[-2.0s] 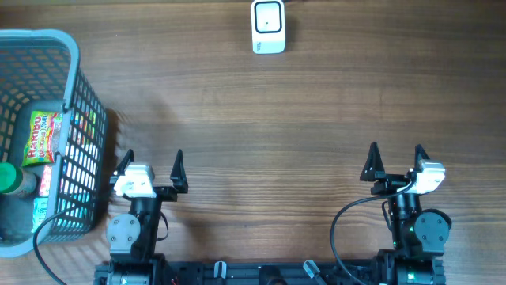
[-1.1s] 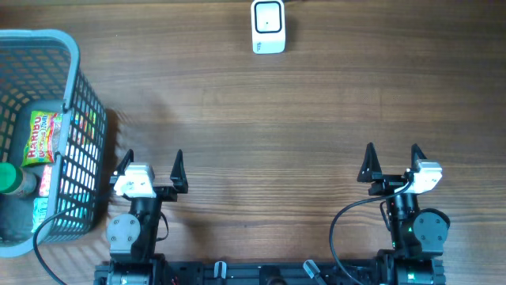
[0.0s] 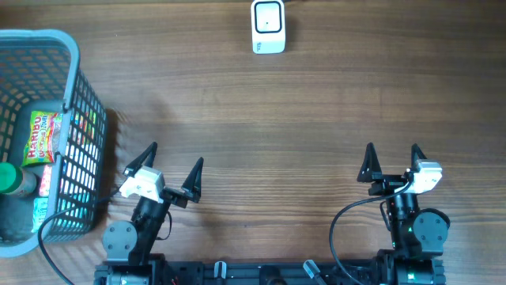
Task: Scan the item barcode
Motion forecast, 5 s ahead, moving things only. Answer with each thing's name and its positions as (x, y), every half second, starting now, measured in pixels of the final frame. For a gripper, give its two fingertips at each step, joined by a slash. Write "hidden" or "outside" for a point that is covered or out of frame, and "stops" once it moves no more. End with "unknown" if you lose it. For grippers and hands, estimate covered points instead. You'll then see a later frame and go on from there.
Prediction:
small red tissue pack: (47, 180) (47, 180) hidden (47, 180) (47, 180) (47, 180) hidden hidden (29, 147) (174, 170) (259, 170)
robot's left gripper: (157, 144)/(198, 158) (147, 127)/(190, 137) (84, 93)/(126, 70) outside (38, 187)/(39, 146) (43, 193)/(46, 154) (50, 190)/(56, 166) (51, 178)/(51, 178) (13, 139)/(13, 139) (88, 88)/(88, 87) (200, 119)/(200, 119)

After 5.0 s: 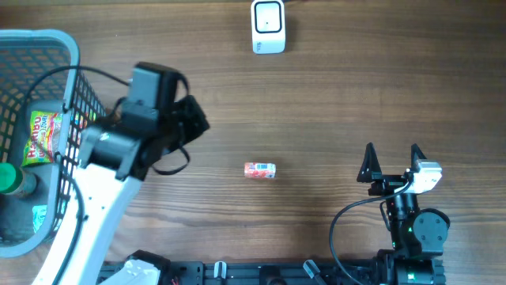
small red tissue pack: (259, 170) (259, 170) (259, 170) (259, 170) (259, 170) hidden (244, 135) stops
green Haribo candy bag: (55, 139) (55, 139) (55, 139) (55, 139) (55, 139) (55, 139) (55, 139) (55, 139) (55, 139) (55, 139) (29, 109)
white and blue box: (77, 170) (77, 170) (77, 170) (77, 170) (77, 170) (77, 170) (77, 170) (77, 170) (77, 170) (77, 170) (67, 177)
robot's left gripper: (200, 119)/(200, 119) (263, 150)/(263, 150) (246, 153)/(285, 163) (245, 160)/(283, 166) (252, 168)/(269, 170) (239, 107)/(257, 106) (224, 119)/(261, 119) (53, 106)/(93, 70) (42, 136)/(52, 96) (56, 154)/(68, 118) (53, 130)/(54, 128)

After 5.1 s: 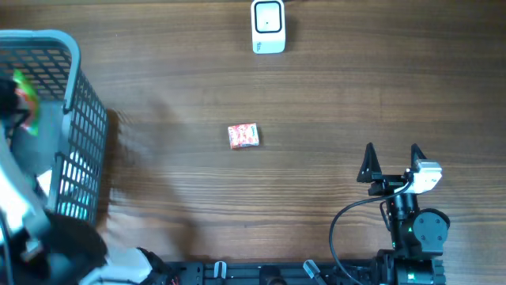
green Haribo candy bag: (22, 101) (90, 66) (271, 118) (305, 142) (308, 146) (312, 150) (314, 148) (316, 145) stops
robot's left gripper: (10, 106)/(11, 103) (103, 72)/(103, 72) (297, 128)/(299, 128) (299, 101)/(312, 103) (305, 140)/(305, 140) (303, 97)/(311, 98) (316, 153)/(317, 153) (320, 114)/(325, 114) (78, 58)/(122, 23) (32, 198)/(10, 157) (62, 197)/(47, 167)

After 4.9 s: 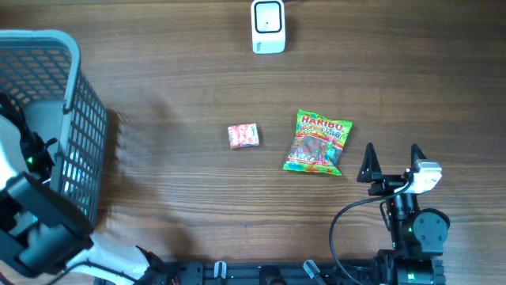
white and blue box: (65, 178) hidden hidden hidden (23, 149) (124, 134) (196, 151) (203, 147) (197, 145) (195, 142) (195, 142)
robot's left gripper: (55, 194)/(38, 162) (67, 198)/(54, 169) (59, 194)/(48, 167) (57, 194)/(50, 171) outside (111, 133)/(110, 103) (208, 146)/(230, 128) (222, 140)/(245, 122) (196, 135)/(221, 113) (188, 122)/(212, 100) (182, 123)/(213, 101)

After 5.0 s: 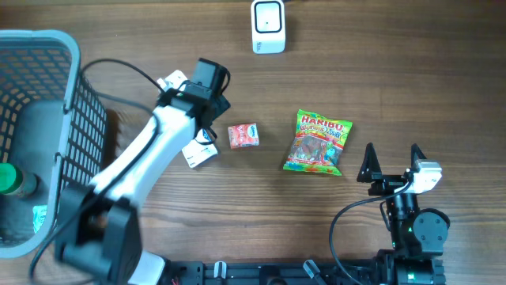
teal wipes packet: (58, 211) hidden (58, 211) (58, 211) (58, 211) (80, 192) (108, 169) (135, 146) (204, 159) (267, 177) (266, 175)
robot's left gripper: (182, 123)/(213, 101) (54, 86)/(90, 46) (12, 194)/(10, 146) (47, 221)/(52, 183) (58, 230)/(60, 207) (54, 221)/(54, 210) outside (119, 141)/(120, 128) (227, 157)/(235, 147) (258, 186)/(278, 161) (148, 103)/(189, 68)

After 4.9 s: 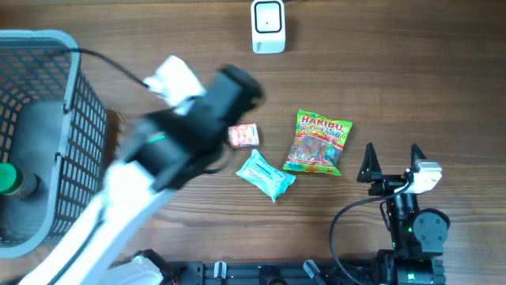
robot's left gripper: (189, 112)/(227, 78) outside outside outside/(8, 148) outside/(2, 153) (4, 194)/(13, 159) (6, 188)/(13, 162) (35, 178)/(41, 150) (16, 184)/(25, 144) (10, 188)/(19, 151) (11, 187)/(19, 156)

